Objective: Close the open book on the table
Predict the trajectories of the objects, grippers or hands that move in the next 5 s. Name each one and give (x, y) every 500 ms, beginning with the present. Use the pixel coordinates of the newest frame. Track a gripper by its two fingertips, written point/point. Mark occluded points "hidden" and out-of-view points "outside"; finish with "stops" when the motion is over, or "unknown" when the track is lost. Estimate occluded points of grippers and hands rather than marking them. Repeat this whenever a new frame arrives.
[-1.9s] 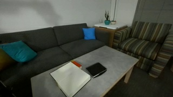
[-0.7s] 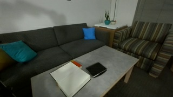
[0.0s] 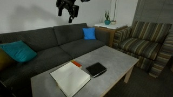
gripper: (71, 23)/(61, 17) (70, 24)/(60, 18) (66, 42)/(59, 36) (62, 54)/(56, 47) (63, 53)/(57, 46) (57, 60)/(52, 54) (54, 66)/(51, 59) (51, 67)/(47, 61) (51, 67)/(47, 61) (59, 64)/(54, 59) (67, 63)/(62, 59)

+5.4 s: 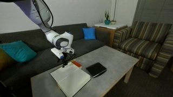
gripper: (64, 67)/(59, 62) (58, 69)/(53, 64) (54, 69)/(49, 64) (50, 72)/(46, 67) (49, 74)/(46, 69) (50, 74)/(47, 71) (51, 73)/(51, 73) (52, 73)/(52, 73) (53, 72)/(53, 72) (53, 72)/(53, 72) (57, 71)/(57, 71)

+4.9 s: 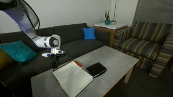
large black book with yellow spine: (73, 79) (75, 79) (77, 79) (77, 79) (76, 78) (76, 78) (79, 82) (81, 84) stops
gripper: (55, 72)/(55, 72) (59, 69)/(59, 69) (61, 69)/(61, 69) (61, 67)/(61, 67) (59, 68)/(59, 68) (58, 70)/(58, 70) (66, 75)/(66, 75) (69, 77)/(69, 77) (64, 63)/(64, 63) (60, 55)/(59, 54) (54, 53)/(51, 52)

